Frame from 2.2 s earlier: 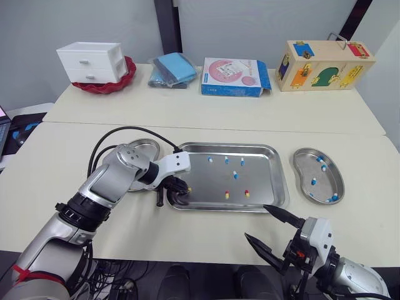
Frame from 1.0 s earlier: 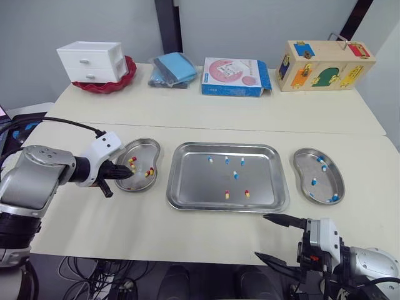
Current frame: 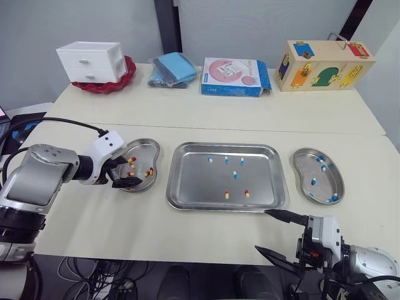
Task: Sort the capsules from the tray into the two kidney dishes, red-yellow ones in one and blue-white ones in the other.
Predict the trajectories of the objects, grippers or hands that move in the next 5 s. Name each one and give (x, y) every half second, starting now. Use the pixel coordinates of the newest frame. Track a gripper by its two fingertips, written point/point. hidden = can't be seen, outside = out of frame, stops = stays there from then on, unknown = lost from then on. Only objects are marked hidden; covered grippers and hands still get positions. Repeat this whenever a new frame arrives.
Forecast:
red-yellow capsule: (131, 174) (131, 174) (131, 175) (130, 175) (129, 175) (129, 175) (127, 176) (125, 177) stops
left gripper: (128, 161)/(143, 181) (109, 164)/(126, 182) (86, 171)/(107, 186) (74, 183)/(98, 198) (90, 194)/(115, 211) (116, 196)/(142, 215) (130, 199)/(157, 219) (127, 203)/(155, 222) (127, 204)/(155, 223) (140, 203)/(164, 228) (154, 202)/(173, 234)
right gripper: (264, 211)/(254, 246) (299, 207)/(289, 237) (336, 205)/(325, 228) (362, 203)/(350, 221) (338, 192)/(326, 210) (274, 169)/(259, 187) (223, 156)/(210, 171) (204, 157)/(196, 169) (200, 159)/(195, 167) (244, 163)/(239, 169) (287, 166)/(284, 171)

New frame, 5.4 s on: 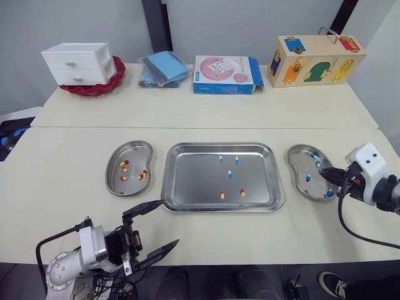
blue-white capsule: (320, 170) (310, 189) stops
left gripper: (165, 201)/(180, 239) (165, 204)/(179, 243) (154, 194)/(173, 229) (89, 190)/(112, 211) (71, 189)/(94, 208) (137, 182)/(149, 206) (203, 174)/(203, 204) (222, 175)/(223, 202) (228, 182)/(228, 194) (231, 186)/(230, 199) (231, 189)/(230, 199)
right gripper: (322, 169)/(319, 172) (330, 169)/(317, 177) (335, 168)/(316, 186) (348, 202)/(339, 227) (343, 207)/(336, 233) (318, 210)/(308, 238) (292, 212)/(281, 244) (288, 210)/(273, 240) (289, 209)/(273, 238) stops

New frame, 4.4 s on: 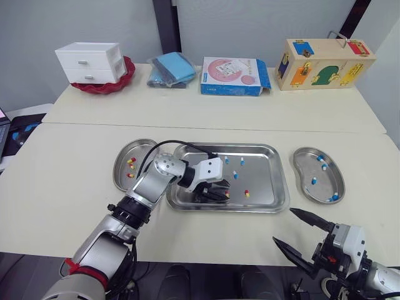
red-yellow capsule: (227, 195) (227, 195) (227, 194) (187, 175) (145, 162) (136, 164) (139, 174) (138, 177) stops
left gripper: (231, 186)/(230, 199) (231, 188)/(229, 200) (231, 191)/(231, 197) (189, 171)/(190, 177) (146, 160)/(148, 164) (136, 162)/(138, 165) (130, 157)/(143, 174) (128, 150)/(144, 167) (85, 177)/(104, 192) (75, 192)/(94, 207) (115, 191)/(130, 216)
right gripper: (289, 208)/(273, 236) (290, 207)/(273, 235) (289, 204)/(272, 232) (272, 208)/(262, 246) (265, 210)/(258, 251) (267, 208)/(258, 247) (266, 206)/(257, 244) (275, 206)/(266, 242) (332, 204)/(320, 229) (357, 202)/(344, 223) (339, 197)/(328, 221)

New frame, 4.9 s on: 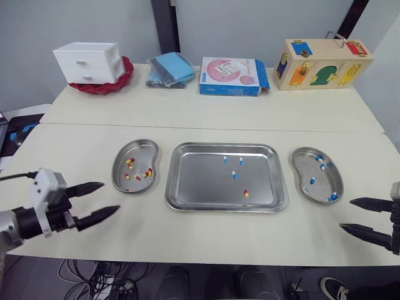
blue-white capsule: (234, 175) (236, 175) (233, 175) (238, 174) (253, 172) (268, 169) (284, 169) (307, 178) (316, 184) (320, 187) (320, 186)
left gripper: (105, 184)/(121, 206) (156, 218)/(168, 256) (158, 204)/(177, 235) (159, 205)/(179, 235) (161, 205)/(180, 238) (163, 206)/(181, 240) (166, 207)/(182, 243) (172, 209)/(185, 247) (173, 209)/(186, 247) (158, 204)/(176, 238) (144, 203)/(165, 234)
right gripper: (349, 201)/(339, 224) (296, 182)/(284, 206) (256, 167)/(239, 183) (242, 173)/(230, 185) (256, 171)/(248, 180) (270, 169)/(266, 175) (286, 167)/(285, 171) (313, 169)/(310, 172) (332, 167)/(316, 174) (345, 176)/(325, 193) (370, 193)/(355, 213)

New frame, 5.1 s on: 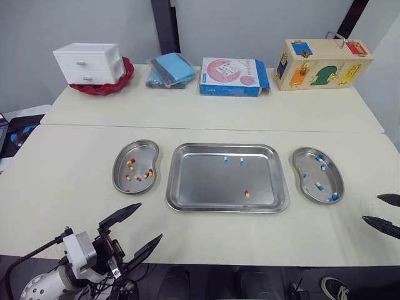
blue-white capsule: (319, 186) (318, 186) hidden (316, 184) (316, 184) (316, 184) hidden (315, 184) (312, 182) (311, 185) (313, 186)
blue-white capsule: (226, 161) (225, 161) (227, 161) (223, 160) hidden hidden (276, 159) (325, 174) (324, 188) (324, 196) (326, 197)
left gripper: (142, 203)/(163, 234) (144, 202)/(165, 232) (151, 198)/(171, 229) (151, 199)/(171, 229) (151, 197)/(171, 227) (153, 198)/(173, 230) (163, 203)/(180, 240) (174, 209)/(186, 249) (174, 206)/(188, 245) (173, 204)/(187, 242) (150, 196)/(169, 224)
right gripper: (376, 196)/(361, 216) (322, 169)/(311, 194) (238, 154)/(220, 169) (223, 154)/(212, 169) (218, 156)/(213, 165) (228, 157)/(224, 163) (278, 158)/(277, 162) (329, 171)/(325, 175) (336, 171)/(320, 183) (342, 168)/(323, 186) (338, 183)/(324, 206)

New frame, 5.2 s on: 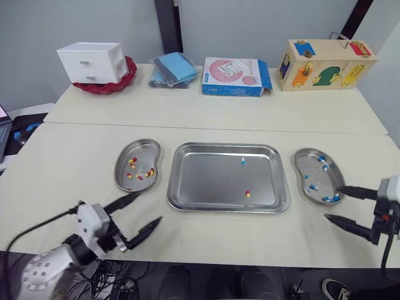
red-yellow capsule: (248, 194) (247, 194) (247, 194) (247, 194) (248, 194) (248, 194) (248, 194) (248, 195) (232, 184) (191, 170) (145, 157)
left gripper: (141, 193)/(162, 216) (82, 194)/(104, 213) (133, 178)/(145, 204) (197, 169)/(200, 197) (238, 172)/(239, 199) (244, 180)/(244, 199) (249, 187)/(248, 199) (251, 193)/(250, 199) (233, 181)/(234, 188) (191, 167)/(193, 173) (144, 156)/(148, 159)
right gripper: (336, 189)/(324, 214) (327, 214)/(320, 244) (310, 215)/(301, 245) (297, 209)/(283, 238) (289, 199)/(271, 228) (288, 199)/(270, 227) (288, 199)/(270, 226) (291, 201)/(272, 227) (281, 202)/(264, 234) (273, 204)/(260, 240) (269, 206)/(259, 244)

